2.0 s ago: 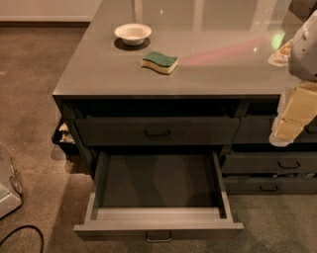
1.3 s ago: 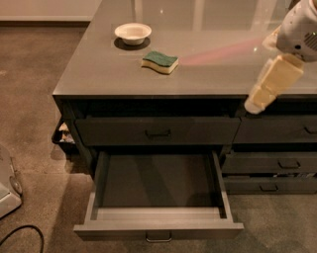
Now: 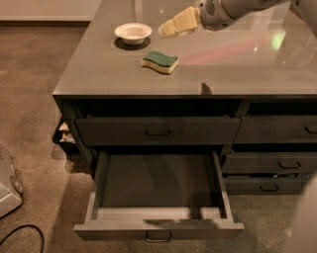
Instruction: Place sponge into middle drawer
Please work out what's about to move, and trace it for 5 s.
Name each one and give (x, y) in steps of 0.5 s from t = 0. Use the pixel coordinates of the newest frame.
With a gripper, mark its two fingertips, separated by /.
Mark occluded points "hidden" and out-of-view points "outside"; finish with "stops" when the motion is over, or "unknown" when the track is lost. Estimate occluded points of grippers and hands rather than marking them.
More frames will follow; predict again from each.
green and yellow sponge: (160, 63) (160, 63) (160, 63) (160, 63) (160, 63) (160, 63) (160, 63) (160, 63) (160, 63) (154, 63) (151, 63)
robot gripper: (160, 33)/(212, 32) (155, 33)/(207, 36) (149, 33)/(202, 40) (145, 34)/(198, 43) (147, 44)/(198, 49) (150, 55)/(198, 55) (149, 59)/(195, 58) (147, 61)/(192, 59) (144, 62)/(189, 60) (147, 63)/(172, 57) (149, 64)/(164, 56)

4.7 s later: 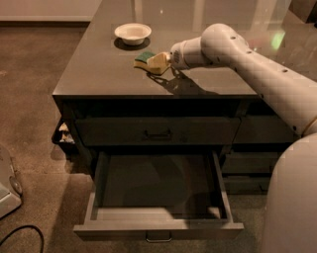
green and yellow sponge: (152, 63) (151, 63) (152, 66) (166, 66) (187, 78) (204, 104) (211, 132) (204, 147) (200, 151) (196, 152) (190, 160)
robot gripper: (149, 63)/(166, 55) (149, 65)/(163, 57) (151, 67)/(163, 59) (167, 68)/(177, 60) (189, 80)/(197, 72) (207, 106)/(214, 97) (213, 133)/(220, 126) (206, 146)/(212, 140) (200, 150)/(208, 145) (196, 151)/(204, 146) (191, 160)/(199, 155)

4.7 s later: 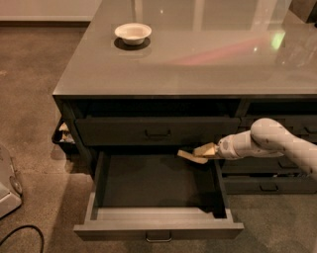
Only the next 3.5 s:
green and yellow sponge: (194, 153) (188, 164) (183, 170) (180, 174) (177, 176) (178, 178) (181, 186) (183, 193)
robot gripper: (194, 153)/(202, 147) (189, 163)/(197, 159) (185, 171)/(193, 166) (182, 176)/(190, 169) (179, 179)/(188, 169) (179, 181)/(189, 169) (178, 186)/(194, 167) (177, 191)/(199, 165)

